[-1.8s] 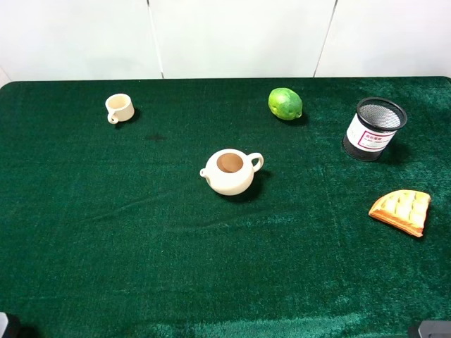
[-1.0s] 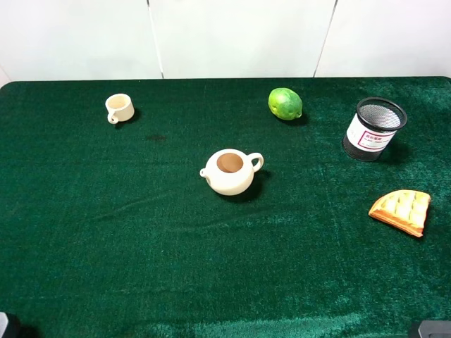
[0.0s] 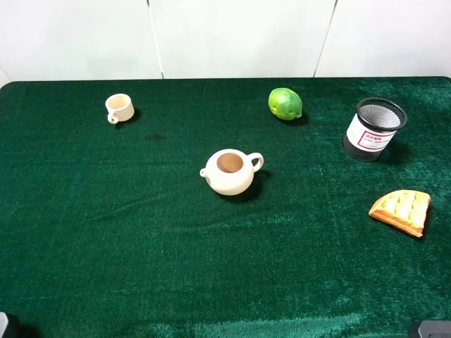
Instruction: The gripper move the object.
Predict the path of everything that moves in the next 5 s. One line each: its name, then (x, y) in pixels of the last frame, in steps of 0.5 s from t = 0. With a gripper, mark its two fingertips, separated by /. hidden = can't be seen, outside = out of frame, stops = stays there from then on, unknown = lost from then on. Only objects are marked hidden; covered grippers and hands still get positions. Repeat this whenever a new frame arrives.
black robot gripper: outside outside (41, 168)/(45, 157) (105, 163)/(107, 153) (168, 158)/(169, 148) (221, 159)/(219, 146) (238, 161)/(234, 144) (266, 157)/(260, 140) (266, 164)/(259, 147) (262, 170)/(256, 154) (260, 167)/(256, 157)

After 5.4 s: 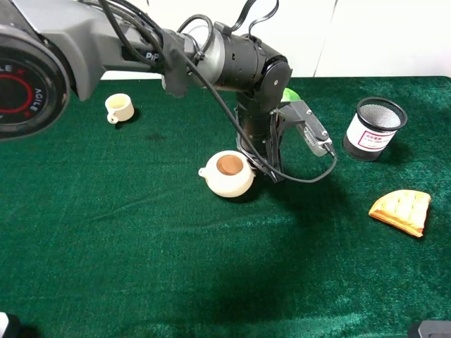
cream ceramic teapot: (230, 173) (227, 174) (216, 173) (185, 173) (135, 179) (84, 184) (70, 188) (79, 189) (80, 188) stops
black robot gripper: (259, 165)/(256, 158) (256, 164)/(254, 159) (248, 163)/(245, 158) (220, 162)/(217, 157) (168, 164)/(165, 159) (116, 165)/(113, 160) (99, 167)/(95, 162) (105, 168)/(101, 163) (109, 171)/(102, 161) (112, 170)/(102, 154) (100, 145)/(94, 131)

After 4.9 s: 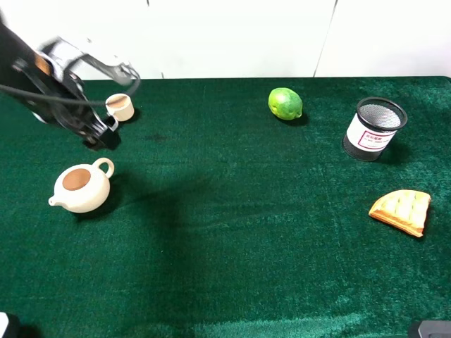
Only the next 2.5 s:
black robot gripper: (111, 149)/(101, 134) (49, 127)/(54, 115) outside outside outside outside

